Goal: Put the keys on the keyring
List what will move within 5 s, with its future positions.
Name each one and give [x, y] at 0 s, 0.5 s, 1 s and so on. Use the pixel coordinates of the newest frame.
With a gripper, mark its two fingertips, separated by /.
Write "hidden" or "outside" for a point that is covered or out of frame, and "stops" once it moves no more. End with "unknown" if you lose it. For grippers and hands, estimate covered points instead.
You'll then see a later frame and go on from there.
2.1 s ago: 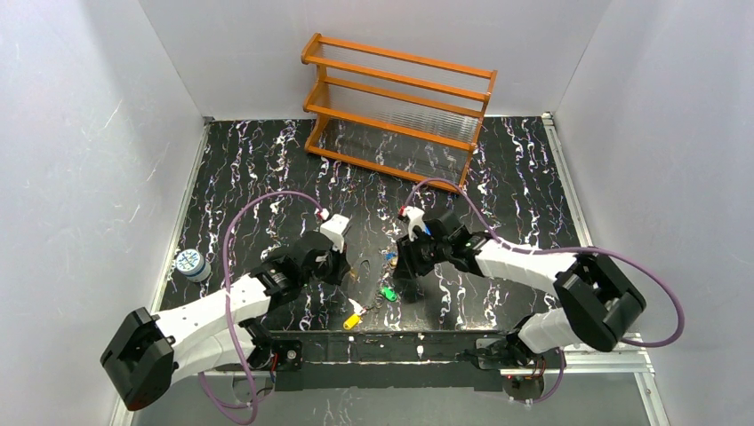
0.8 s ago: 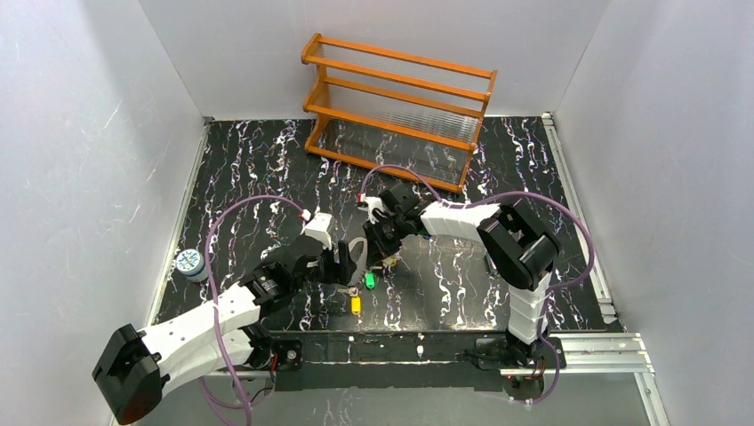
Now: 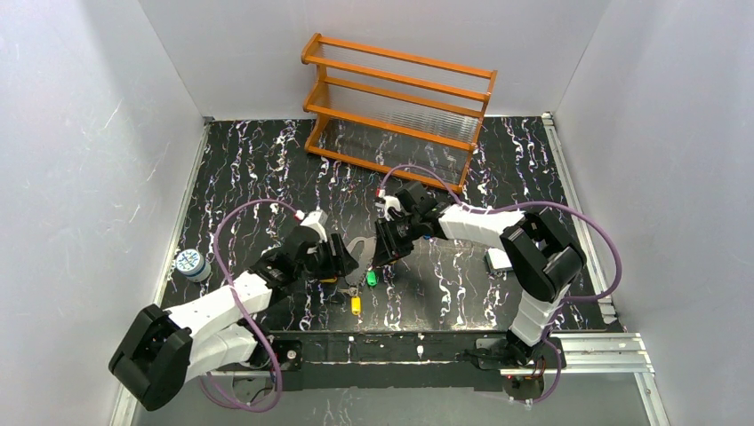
green-tagged key: [371, 278] [371, 278] [371, 278] [374, 277] [378, 277] [380, 276] [380, 275] [381, 274] [386, 274] [385, 270] [381, 261]
yellow-tagged key: [356, 304] [356, 304] [356, 304] [356, 304] [356, 304] [356, 302] [357, 301] [357, 301] [358, 301] [363, 294] [380, 275]
robot's left gripper: [340, 266]/[357, 263] [339, 267]/[355, 263] [338, 268]/[354, 265] [338, 268]/[354, 265] [338, 269]/[353, 265] [338, 270]/[353, 266] [338, 270]/[353, 266] [339, 270]/[353, 266] [339, 270]/[353, 267] [338, 266]/[353, 264] [346, 241]/[357, 248]
robot's right gripper: [372, 265]/[378, 264] [364, 276]/[368, 275] [362, 270]/[365, 270] [361, 267]/[364, 267] [361, 274]/[367, 272] [363, 271]/[369, 269] [364, 265]/[370, 263] [367, 268]/[372, 266] [375, 272]/[377, 272] [377, 272]/[377, 272] [376, 246]/[376, 246]

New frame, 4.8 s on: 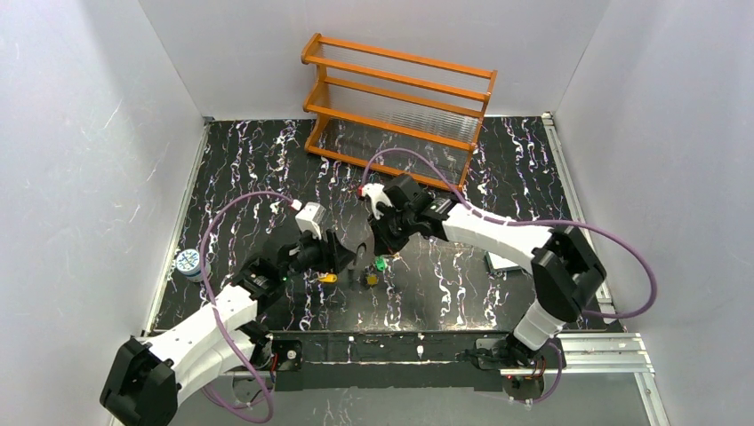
metal keyring plate: [364, 254] [377, 264] [377, 275] [379, 290] [381, 286] [381, 286] [381, 286] [380, 285] [375, 282] [375, 278] [379, 277]
green-tagged key: [381, 262] [383, 259] [388, 270] hidden hidden hidden hidden hidden hidden hidden [391, 280]
yellow-tagged key: [371, 280] [399, 264] [399, 268] [381, 324] [378, 315] [380, 314] [381, 314] [381, 312] hidden [382, 279] [380, 300]
blue-tagged key: hidden hidden hidden hidden [385, 255] [385, 255] [385, 255] [385, 255] hidden hidden [372, 264]
pale yellow tagged key: [390, 255] [364, 259] hidden hidden hidden hidden hidden hidden hidden hidden [378, 252]
robot's left gripper: [341, 250]/[354, 253] [360, 235]/[365, 245] [367, 239]/[370, 247] [381, 273]/[382, 283] [385, 283]/[386, 291] [386, 285]/[386, 288] [387, 282]/[388, 286] [388, 280]/[388, 282] [372, 268]/[373, 269] [369, 258]/[369, 260] [375, 270]/[376, 271]
robot's right gripper: [376, 253]/[376, 253] [376, 245]/[376, 245] [382, 262]/[382, 262] [392, 293]/[392, 293] [388, 286]/[388, 286] [388, 286]/[388, 286] [388, 285]/[388, 285] [388, 284]/[388, 279] [384, 259]/[389, 236] [382, 260]/[384, 246] [388, 254]/[392, 241]

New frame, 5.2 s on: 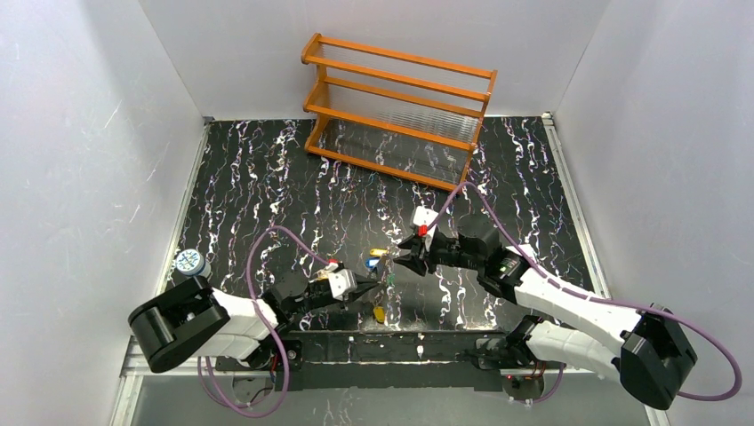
robot's right gripper: [393, 258]/[397, 246] [397, 273]/[399, 264] [388, 285]/[388, 280] [381, 285]/[382, 279] [381, 281]/[381, 278] [384, 277]/[385, 269] [383, 282]/[383, 277] [380, 278]/[380, 278] [387, 277]/[387, 277] [393, 284]/[393, 284] [392, 285]/[392, 285]

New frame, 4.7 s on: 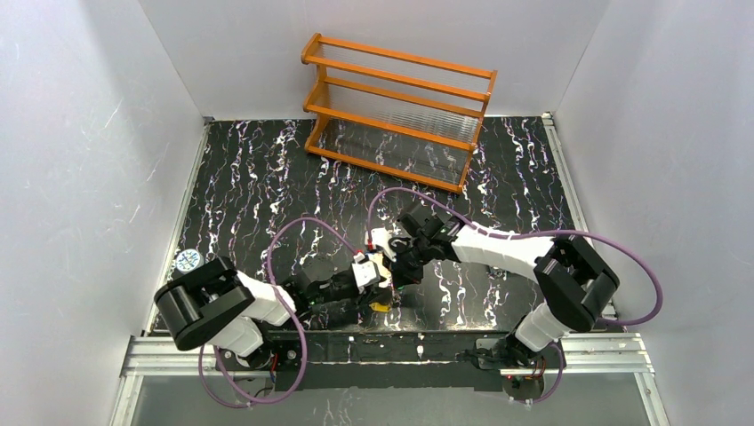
metal keyring plate: [382, 280] [382, 280] [381, 280] [381, 280] [384, 282] [384, 283] [384, 286] [381, 292] stops
yellow-tagged key: [381, 307] [381, 307] [381, 303] [381, 300] [387, 294] [391, 293] [393, 295] [402, 294] [402, 302] stops
robot's left gripper: [387, 281]/[390, 289] [390, 283]/[391, 289] [389, 282]/[390, 284] [380, 276]/[380, 277] [380, 269]/[381, 271] [380, 269]/[381, 271] [380, 271]/[381, 273] [388, 270]/[389, 272] [387, 277]/[387, 279] stops
robot's right gripper: [393, 285]/[393, 285] [392, 286]/[392, 286] [391, 285]/[391, 284] [393, 270]/[395, 258] [383, 270]/[383, 260] [381, 270]/[381, 264] [382, 270]/[382, 263] [393, 269]/[393, 262] [394, 279]/[394, 270] [391, 281]/[391, 274] [388, 277]/[388, 277]

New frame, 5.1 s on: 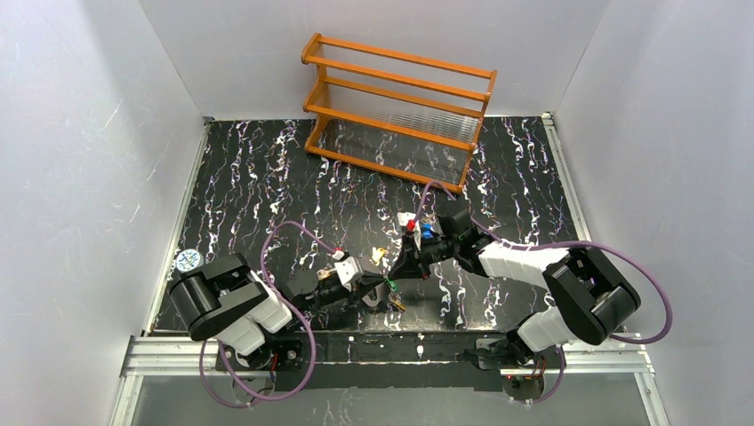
metal keyring plate: [377, 295] [382, 277] [388, 258] [381, 268] [374, 279] [376, 285] [378, 291] [380, 292] [382, 292] [385, 288] [390, 282]
green-tagged key: [390, 282] [389, 272] [388, 261] [383, 266] [378, 271] [379, 278] [379, 286] [380, 286] [381, 284] [385, 281] [391, 277]
yellow-tagged key: [398, 305] [396, 286] [394, 266] [385, 277] [377, 289] [385, 296] [395, 303] stops
blue-tagged key: hidden hidden [373, 260] [367, 264] [360, 268] [358, 272] [356, 276] hidden hidden hidden hidden
pale yellow tagged key: [378, 253] [382, 250] [385, 247] [375, 248] [366, 249] [363, 253] [360, 257] [360, 257] [360, 257] hidden hidden
robot's left gripper: [385, 277]/[386, 279] [376, 258]/[385, 276] [369, 248]/[381, 267] [362, 247]/[374, 264] [348, 255]/[360, 270] [353, 265]/[361, 277] [355, 270]/[364, 283] [329, 260]/[358, 271] [328, 269]/[359, 269] [355, 276]/[375, 274] [371, 257]/[388, 255]
robot's right gripper: [387, 276]/[387, 276] [386, 260]/[386, 260] [388, 244]/[388, 244] [369, 260]/[369, 260] [366, 266]/[366, 266] [373, 290]/[373, 290] [379, 282]/[380, 278] [393, 241]/[418, 227] [395, 261]/[417, 252] [391, 273]/[397, 271] [399, 268]/[407, 266]

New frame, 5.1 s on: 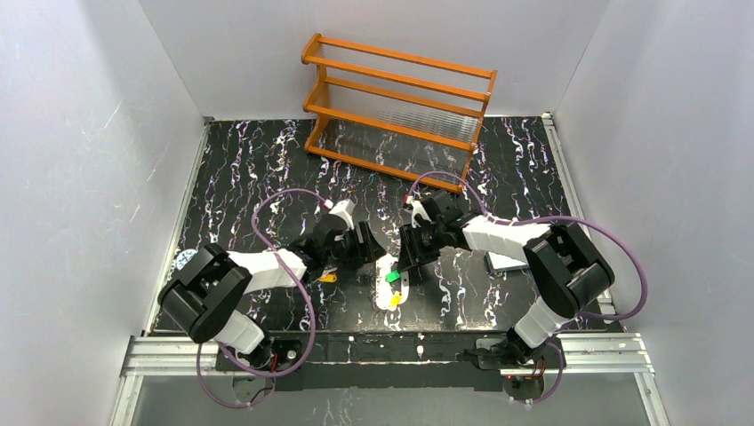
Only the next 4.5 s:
robot's left gripper: [367, 253]/[384, 250] [349, 263]/[358, 261] [355, 286]/[362, 284] [362, 298]/[368, 297] [370, 307]/[376, 305] [377, 303]/[380, 302] [366, 267]/[380, 268] [364, 300]/[373, 299] [380, 301]/[385, 300] [385, 300]/[386, 300]
robot's right gripper: [398, 268]/[408, 266] [390, 268]/[394, 267] [387, 292]/[392, 291] [383, 299]/[388, 297] [383, 296]/[387, 295] [383, 292]/[387, 290] [384, 282]/[390, 280] [380, 292]/[388, 289] [382, 290]/[391, 287] [386, 271]/[400, 267]

